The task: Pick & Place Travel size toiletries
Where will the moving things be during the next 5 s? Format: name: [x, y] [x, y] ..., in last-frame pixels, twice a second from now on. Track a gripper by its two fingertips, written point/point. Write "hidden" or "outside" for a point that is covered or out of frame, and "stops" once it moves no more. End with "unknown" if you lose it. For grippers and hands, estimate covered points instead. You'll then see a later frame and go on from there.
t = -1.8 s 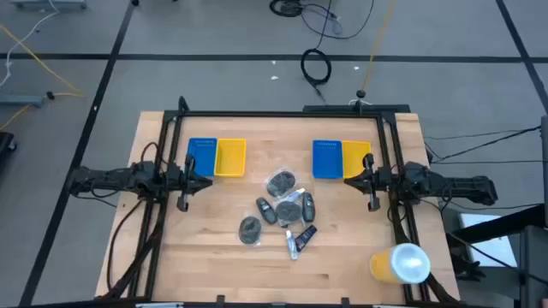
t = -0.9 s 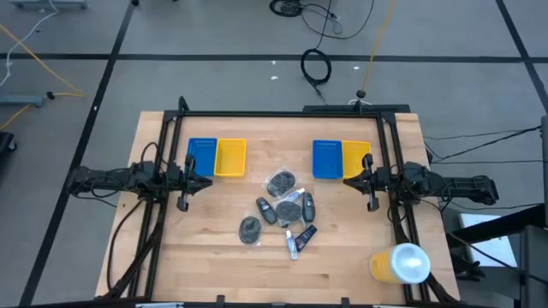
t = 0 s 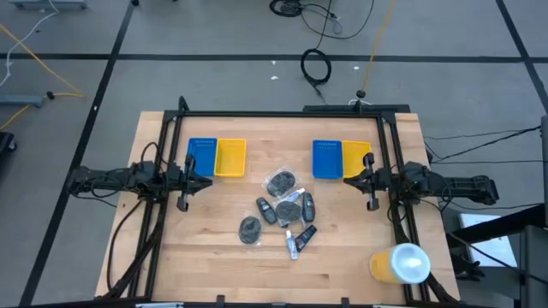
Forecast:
dark grey mini bottle: [266, 210] [266, 210] [266, 210] [266, 210] [266, 210] [266, 210] [268, 205] [270, 195] [273, 186] hidden hidden
robot's left gripper: [213, 182]/[213, 183] [213, 181]/[213, 183] [210, 176]/[209, 178] [215, 179]/[215, 180] [256, 197]/[256, 199] [275, 208]/[272, 222] [274, 206]/[270, 221] [272, 209]/[270, 219] [266, 181]/[269, 191] [241, 141]/[250, 148] [229, 144]/[239, 148]
robot's right gripper: [344, 182]/[344, 182] [350, 178]/[350, 178] [331, 193]/[331, 193] [311, 207]/[311, 207] [310, 220]/[308, 211] [313, 232]/[309, 216] stops

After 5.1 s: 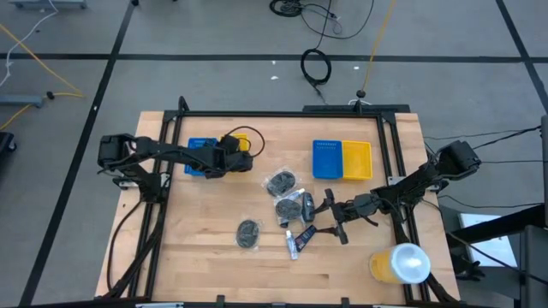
wrapped dark round sponge: [289, 209] [289, 209] [288, 209] [288, 208] [284, 202] [280, 200] [292, 190] [309, 179] [325, 168] [328, 164] [327, 160]
robot's left gripper: [229, 144]/[239, 148] [253, 162]/[261, 169] [283, 210]/[287, 220] [276, 197]/[281, 206] [276, 198]/[281, 206] [279, 202]/[284, 211] [265, 195]/[271, 204] stops
robot's right gripper: [313, 231]/[309, 216] [313, 231]/[309, 215] [307, 229]/[305, 213] [296, 224]/[291, 211] [289, 210]/[287, 203] [287, 204]/[286, 203] [295, 198]/[295, 198] [335, 164]/[335, 164] [331, 159]/[331, 159] [328, 162]/[331, 158] [321, 171]/[324, 164]

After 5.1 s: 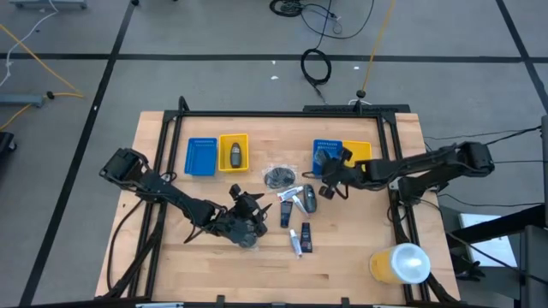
robot's left gripper: [266, 194]/[272, 203] [266, 194]/[272, 203] [266, 194]/[272, 203] [266, 194]/[272, 203] [266, 194]/[272, 203] [266, 195]/[272, 204] [273, 200]/[278, 210] [285, 206]/[290, 216] [287, 209]/[293, 217] [280, 210]/[286, 218] [266, 208]/[273, 215]
robot's right gripper: [318, 170]/[321, 165] [321, 159]/[322, 159] [318, 152]/[318, 152] [319, 153]/[319, 153] [320, 154]/[320, 154] [316, 164]/[316, 163] [313, 230]/[313, 229] [311, 247]/[307, 233] [316, 252]/[311, 235] stops

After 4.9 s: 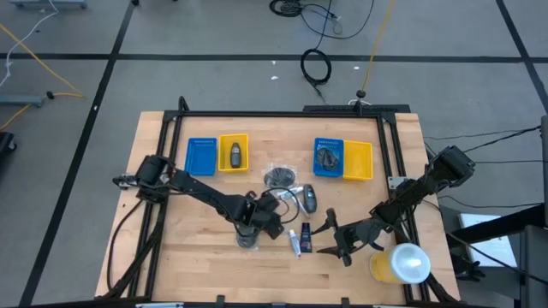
dark navy tube: hidden hidden hidden [273, 207] [251, 191] [215, 161] hidden hidden hidden hidden [206, 156]
robot's left gripper: [269, 208]/[275, 216] [261, 209]/[270, 218] [259, 206]/[268, 217] [264, 205]/[268, 212] [248, 194]/[254, 200] [200, 161]/[206, 164] [194, 156]/[200, 158] [199, 154]/[207, 156] [196, 157]/[209, 162] [221, 165]/[232, 172] [268, 202]/[273, 216]
robot's right gripper: [316, 251]/[311, 235] [316, 251]/[311, 235] [316, 251]/[311, 235] [316, 251]/[311, 235] [316, 251]/[311, 235] [316, 251]/[311, 235] [316, 251]/[311, 235] [316, 251]/[311, 235] [316, 251]/[311, 235] [318, 248]/[314, 232] [331, 236]/[330, 220]

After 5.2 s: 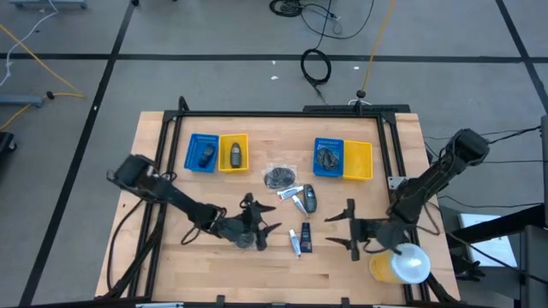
white toothpaste tube: [295, 243] [295, 243] [296, 242] [296, 239] [296, 238] [297, 231] [305, 198] [345, 161] [352, 159] [354, 160] hidden
robot's left gripper: [278, 209]/[282, 223] [281, 211]/[285, 226] [280, 211]/[285, 225] [277, 207]/[282, 221] [273, 205]/[278, 219] [272, 205]/[278, 218] [272, 204]/[278, 218] [274, 192]/[280, 206] [279, 187]/[284, 201] [280, 190]/[285, 205] [280, 197]/[284, 212]
robot's right gripper: [326, 238]/[325, 222] [297, 253]/[296, 238] [299, 246]/[298, 230] [303, 242]/[302, 226] [300, 241]/[297, 228] [298, 235]/[297, 231] [304, 205]/[304, 202] [352, 164]/[354, 163] [356, 160]/[359, 160] [354, 163]/[360, 161] [340, 157]/[347, 154]

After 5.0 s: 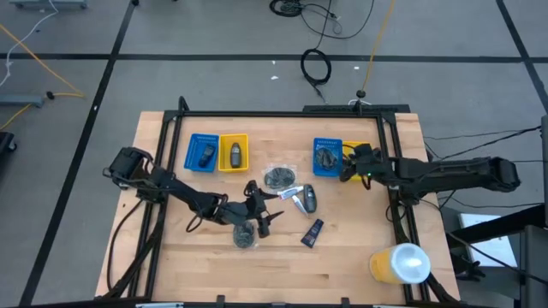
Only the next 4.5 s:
blue office chair: hidden hidden hidden hidden hidden hidden [138, 5] [120, 17] [114, 41] [88, 74]
robot's left gripper: [280, 197]/[284, 212] [279, 207]/[283, 222] [274, 214]/[278, 229] [272, 167]/[280, 175] [270, 169]/[277, 176] [271, 169]/[278, 177] [267, 162]/[275, 169] [260, 160]/[270, 166] [269, 165]/[277, 171] [274, 164]/[281, 172]
robot's right gripper: [340, 157]/[347, 154] [314, 194]/[314, 187] [306, 220]/[304, 211] stops

